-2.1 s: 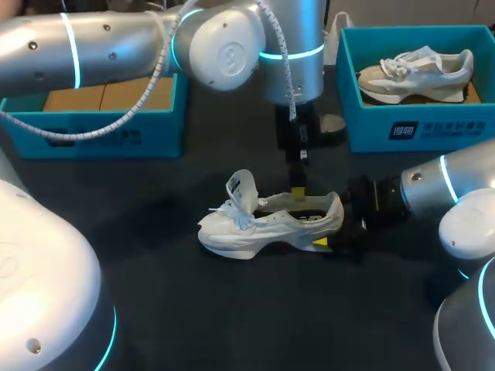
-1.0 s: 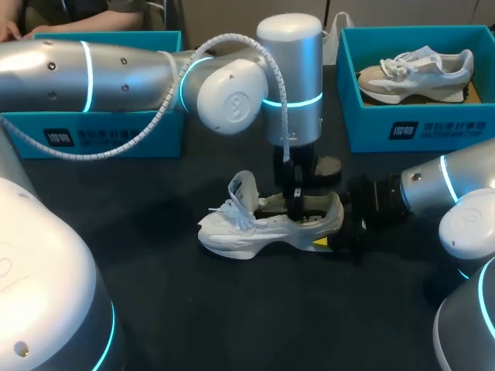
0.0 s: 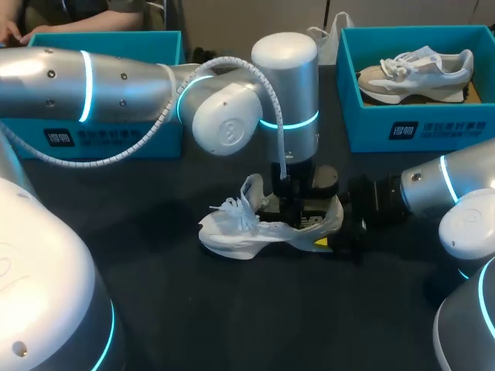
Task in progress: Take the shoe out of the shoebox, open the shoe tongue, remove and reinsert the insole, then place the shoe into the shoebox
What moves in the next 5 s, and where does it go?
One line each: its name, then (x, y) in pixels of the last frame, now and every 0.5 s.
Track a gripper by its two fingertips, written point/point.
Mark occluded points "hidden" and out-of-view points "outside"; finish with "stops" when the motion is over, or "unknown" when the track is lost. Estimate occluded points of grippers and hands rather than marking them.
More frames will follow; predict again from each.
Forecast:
black and blue insole: (275, 227) (275, 226) (276, 222) (276, 217) (277, 211) (280, 207) (283, 205) stops
robot's left gripper: (296, 223)/(293, 237) (293, 227)/(292, 233) (290, 222)/(290, 223) (284, 214)/(283, 215) (278, 204)/(278, 204) (287, 195)/(287, 196) (302, 190)/(302, 195) (309, 181)/(307, 205) (311, 186)/(311, 206) (308, 188)/(311, 206) (310, 198)/(310, 201)

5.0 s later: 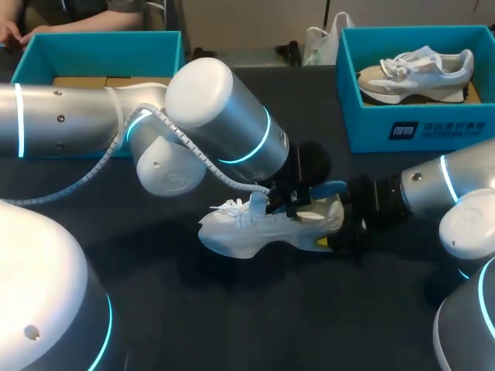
black and blue insole: (286, 205) (295, 196) (310, 175) (329, 148) (344, 123) (349, 111) (347, 108) (342, 112) (334, 124) (325, 137) (324, 147)
robot's left gripper: (310, 198)/(310, 201) (319, 185)/(320, 188) (337, 163)/(337, 165) (355, 131)/(356, 133) (373, 97)/(373, 98) (360, 83)/(359, 84) (360, 84)/(359, 85) (364, 71)/(364, 71) (346, 70)/(346, 70) (339, 87)/(339, 86) (336, 103)/(336, 102)

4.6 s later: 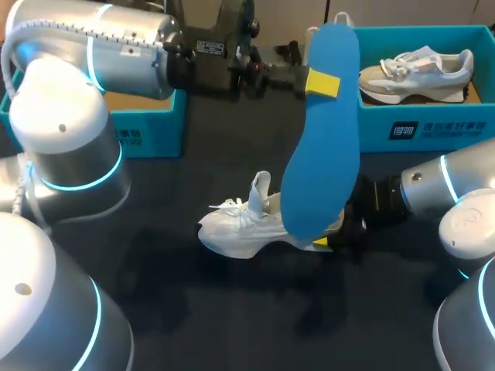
black and blue insole: (323, 139) (324, 148) (324, 158) stops
robot's left gripper: (338, 89)/(338, 89) (336, 105)/(336, 104) stops
robot's right gripper: (316, 243)/(316, 215) (316, 243)/(316, 215) (316, 243)/(316, 215) (316, 243)/(316, 215) (316, 246)/(316, 214) (317, 245)/(317, 213) (326, 243)/(326, 211) (328, 234)/(329, 201) (329, 226)/(331, 193) (331, 219)/(332, 185) (324, 223)/(325, 189)

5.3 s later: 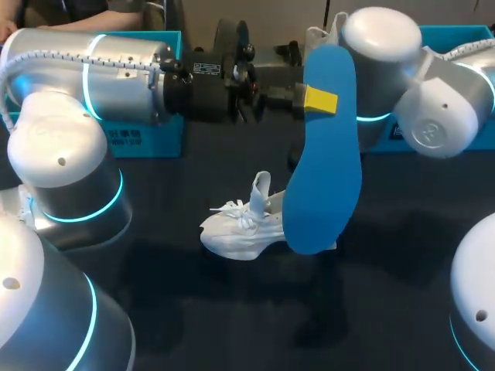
white sneaker: (272, 225) (272, 225) (272, 225) (272, 225) (272, 225) (272, 223) (271, 209) (282, 197) (286, 190) (290, 186) (287, 194)
robot's right gripper: (322, 224)/(323, 189) (323, 222)/(324, 188) (323, 217)/(324, 183) (308, 208)/(308, 176) (299, 218)/(298, 193) (298, 211)/(298, 209) (305, 211)/(306, 211) (311, 209)/(312, 208) (307, 209)/(309, 208) (305, 209)/(307, 209) (301, 221)/(303, 221)

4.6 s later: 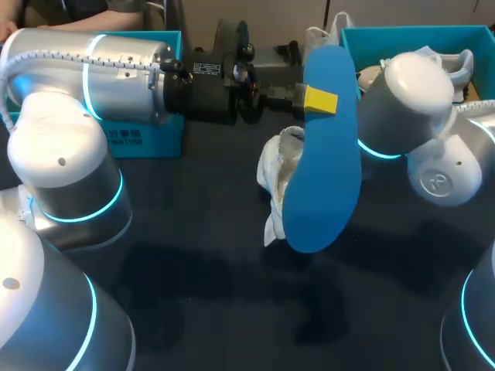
white sneaker: (291, 185) (286, 197) (283, 204) stops
black and blue insole: (324, 155) (324, 155) (324, 155) (324, 155) (324, 155) (324, 155) (324, 155) (324, 155) (324, 155) (322, 156) (314, 155)
robot's left gripper: (336, 106)/(337, 105) (336, 106)/(337, 105) (336, 106)/(337, 105) (336, 106)/(337, 105) (336, 106)/(337, 105) (336, 106)/(337, 105) (336, 106)/(337, 105) (336, 106)/(337, 105) (336, 106)/(337, 105) (336, 106)/(337, 105) (325, 123)/(325, 123)
robot's right gripper: (304, 213)/(306, 213) (302, 223)/(303, 223) (300, 227)/(304, 227) (284, 210)/(314, 215) (295, 197)/(324, 210) (304, 190)/(321, 204) (307, 186)/(322, 203) (333, 162)/(338, 187) (329, 143)/(328, 170) stops

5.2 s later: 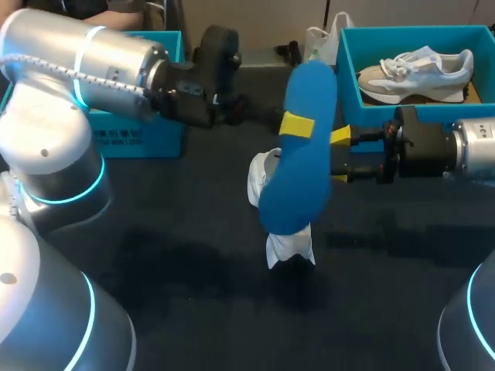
black and blue insole: (301, 151) (278, 143) (268, 136) (269, 144) (264, 151) (263, 154) (265, 158) (279, 166) (296, 165) (309, 164) (307, 165)
robot's left gripper: (310, 127)/(310, 128) (284, 136)/(283, 137) (270, 133)/(269, 136) (270, 137)/(269, 139) (264, 150)/(264, 153) (259, 165)/(258, 167) (268, 175)/(268, 176) (286, 184)/(286, 185) (306, 187)/(306, 188) (317, 190)/(316, 191) (314, 193)/(314, 194)
robot's right gripper: (327, 143)/(327, 171) (327, 143)/(327, 171) (327, 143)/(327, 170) (327, 143)/(327, 171) (328, 141)/(327, 169) (329, 136)/(325, 168) (321, 132)/(318, 167) (310, 132)/(308, 159) (301, 140)/(300, 154) (303, 141)/(303, 151) (304, 148)/(304, 150)

